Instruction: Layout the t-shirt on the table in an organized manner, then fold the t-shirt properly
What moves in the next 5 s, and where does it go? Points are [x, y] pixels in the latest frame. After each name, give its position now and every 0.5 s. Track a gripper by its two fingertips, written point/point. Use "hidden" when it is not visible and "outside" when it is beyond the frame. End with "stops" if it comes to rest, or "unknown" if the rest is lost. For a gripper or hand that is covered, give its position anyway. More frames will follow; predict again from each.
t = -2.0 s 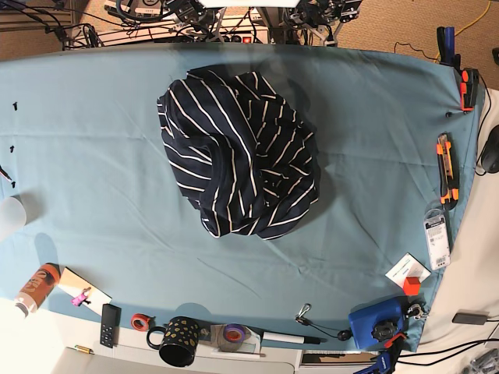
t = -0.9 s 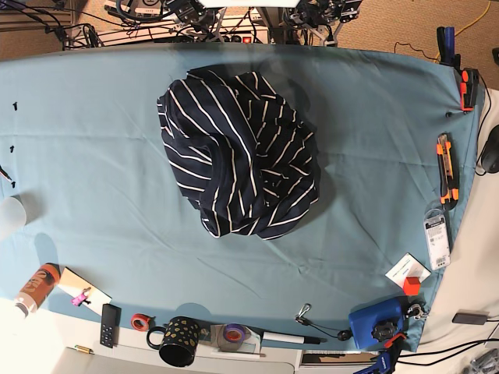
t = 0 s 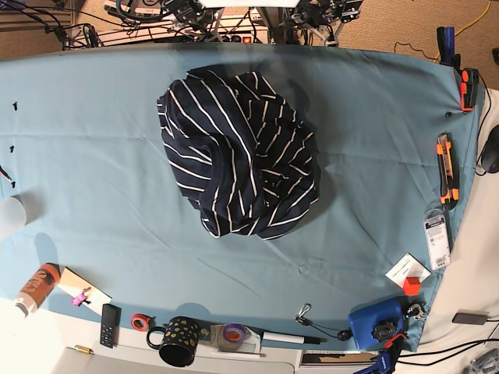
robot's left gripper: [310, 24]/[310, 24] [345, 5]/[345, 5] outside outside outside [385, 16]/[384, 16] [366, 64]/[366, 64] [368, 106]/[368, 106] [378, 111]/[359, 104] stops
robot's right gripper: [209, 11]/[209, 11] [173, 12]/[172, 12] outside outside [163, 13]/[162, 13] [166, 44]/[166, 44] [156, 75]/[156, 75] [151, 103]/[151, 103] [159, 116]/[147, 123] [181, 110]/[158, 122] [183, 98]/[164, 111]

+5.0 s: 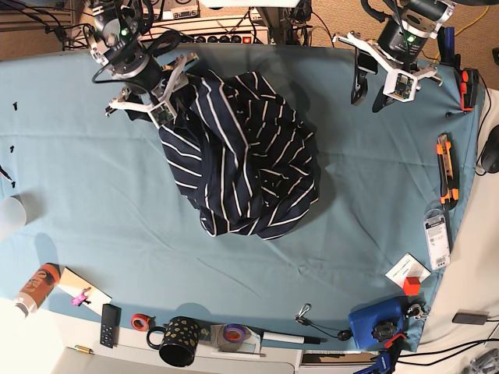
navy striped t-shirt: [242, 154] [242, 154] [243, 154] [242, 154] [241, 154] [241, 154] [242, 154] [237, 159] [213, 178] [203, 176] [201, 176]
robot's left gripper: [376, 112]/[357, 105] [376, 115]/[358, 108] [376, 115]/[358, 108] [376, 115]/[358, 108] [376, 115]/[358, 108] [376, 115]/[358, 108] [377, 117]/[358, 110] [377, 117]/[358, 110] [370, 116]/[351, 108] [356, 112]/[329, 97] [291, 138]/[266, 122]
robot's right gripper: [183, 99]/[163, 111] [178, 118]/[178, 118] [179, 154]/[178, 154] [176, 145]/[158, 155] [158, 152]/[139, 162] [168, 116]/[153, 125] [204, 92]/[191, 105] [192, 162]/[190, 164] [99, 252]/[98, 252] [90, 255]/[75, 254] [58, 250]/[46, 246]

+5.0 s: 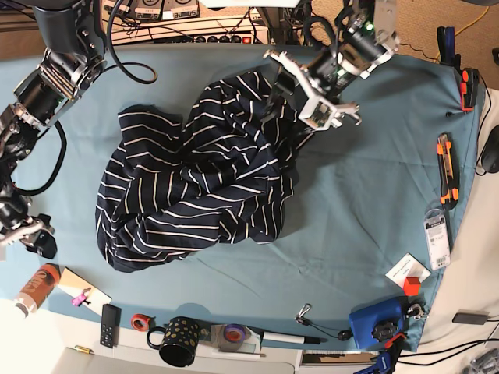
navy striped t-shirt: [201, 176] [201, 176] [198, 176] [261, 215] stops
robot's left gripper: [293, 136]/[268, 120] [280, 158]/[256, 145] [286, 218]/[285, 217] [359, 346]/[357, 345] [351, 363]/[328, 353] [387, 261]/[364, 254] [416, 192]/[394, 188] [497, 143]/[478, 145] outside/[491, 132] stops
robot's right gripper: [59, 253]/[47, 249] [56, 218]/[44, 214] [62, 198]/[50, 195] [63, 195]/[51, 192] [71, 202]/[59, 201] [91, 198]/[80, 198] [128, 139]/[118, 141] [137, 129]/[125, 135] [139, 130]/[125, 140] [159, 122]/[145, 136] [158, 129]/[144, 143]

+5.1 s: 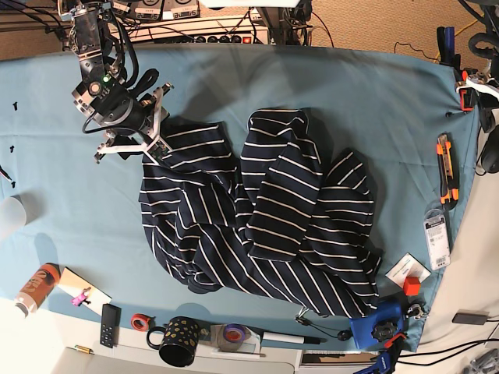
navy striped t-shirt: [260, 217] [260, 217] [260, 220] [259, 222] [259, 224] [257, 228] [256, 232] [262, 220] [253, 192] [252, 192] [256, 224]
robot's left gripper: outside/[490, 132] [492, 137]/[472, 137] [388, 142]/[366, 134] [306, 126]/[286, 116] [313, 143]/[293, 134] [305, 137]/[304, 136] [423, 210]/[422, 210] [451, 170]/[449, 170] [412, 104]/[410, 104] [436, 103]/[435, 103] [412, 221]/[411, 221]
robot's right gripper: [158, 129]/[144, 142] [149, 135]/[148, 136] [96, 196]/[95, 196] [57, 195]/[55, 195] [57, 195]/[55, 195] [57, 196]/[56, 196] [59, 206]/[58, 207] [92, 187]/[91, 187] [63, 132]/[61, 132] [71, 108]/[69, 108] [54, 220]/[53, 220]

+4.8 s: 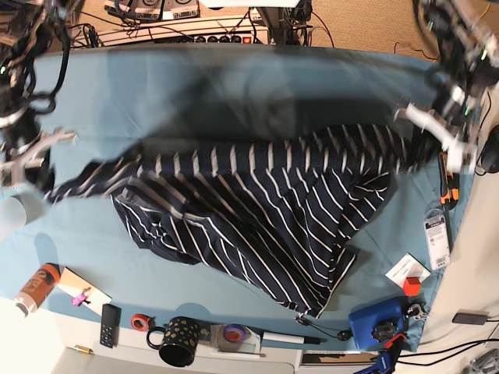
navy striped t-shirt: [253, 207] [259, 249] [269, 293] [265, 321] [254, 279] [259, 223] [261, 202] [263, 189] [264, 185] [266, 181] [267, 178]
robot's left gripper: [419, 161]/[417, 161] [412, 301]/[410, 301] outside outside [447, 270]/[445, 270] [427, 151]/[425, 151] [438, 101]/[437, 100] [453, 97]/[439, 95] [457, 98]/[441, 96] [456, 101]/[440, 100] [457, 104]/[441, 103]
robot's right gripper: [54, 174]/[53, 175] [81, 298]/[79, 298] outside outside [79, 262]/[77, 262] [72, 142]/[70, 143] [77, 101]/[76, 102] [83, 88]/[74, 92] [75, 101]/[62, 105] [106, 129]/[95, 131] [113, 125]/[112, 125]

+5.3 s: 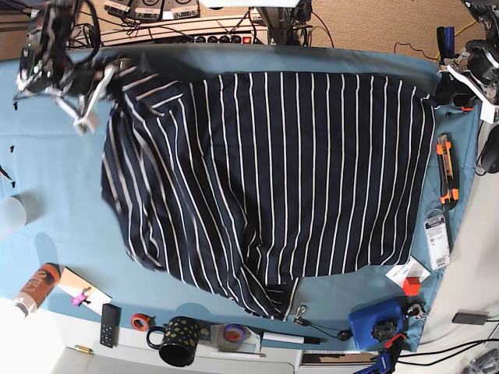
navy striped t-shirt: [267, 176] [267, 168] stops
robot's left gripper: [458, 107]/[442, 106] [459, 108]/[443, 107] [459, 109]/[443, 108] [459, 109]/[443, 108] [458, 112]/[443, 111] [458, 116]/[442, 115] stops
robot's right gripper: [120, 86]/[120, 86] [109, 55]/[105, 57] [72, 142]/[58, 146] [111, 212]/[99, 213] [141, 213]/[140, 214] [165, 230]/[165, 230] [163, 217]/[163, 217] [145, 221]/[133, 225] [157, 218]/[146, 221] [142, 219]/[142, 219] [125, 220]/[118, 221]

